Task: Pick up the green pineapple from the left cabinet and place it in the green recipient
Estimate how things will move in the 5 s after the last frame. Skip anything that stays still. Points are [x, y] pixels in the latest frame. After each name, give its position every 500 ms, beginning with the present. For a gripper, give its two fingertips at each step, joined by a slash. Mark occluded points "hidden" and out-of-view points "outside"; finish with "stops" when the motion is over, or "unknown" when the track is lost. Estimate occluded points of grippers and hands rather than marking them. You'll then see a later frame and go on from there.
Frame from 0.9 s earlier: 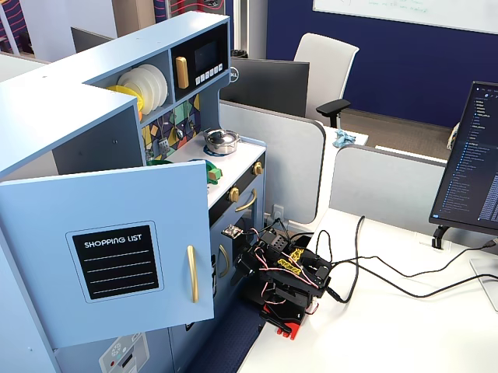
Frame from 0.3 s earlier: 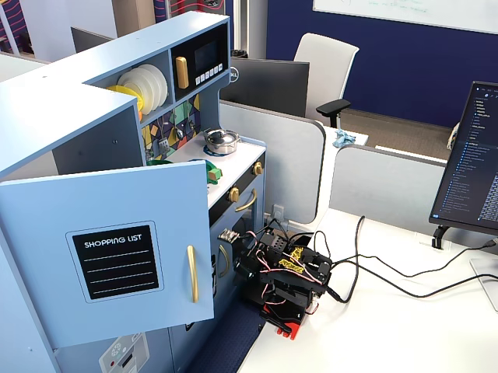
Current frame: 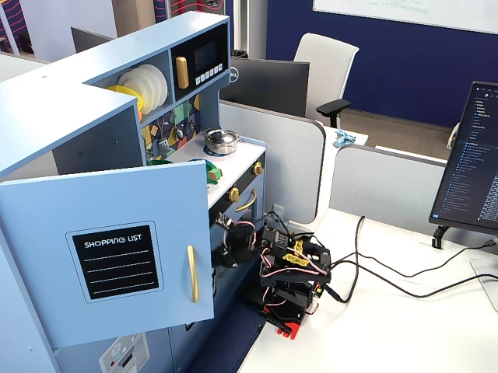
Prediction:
green toy pineapple: hidden hidden hidden hidden hidden hidden hidden hidden hidden [184, 168] [169, 160]
black robot gripper: [214, 278]/[209, 270] [189, 269]/[185, 249] [178, 271]/[176, 246] [162, 281]/[158, 256] [149, 277]/[145, 253] [139, 271]/[136, 249] [129, 268]/[128, 252] [139, 259]/[139, 248] [180, 246]/[181, 235] [179, 196]/[183, 185] [164, 166]/[171, 158]

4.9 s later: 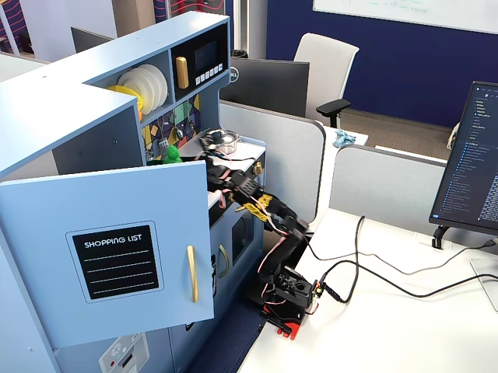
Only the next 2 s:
green toy pineapple: [172, 160] [160, 159] hidden hidden hidden
black robot gripper: [167, 166]/[174, 158] [153, 166]/[161, 157] [151, 165]/[165, 155] [190, 220]/[196, 214] [222, 264]/[220, 261]

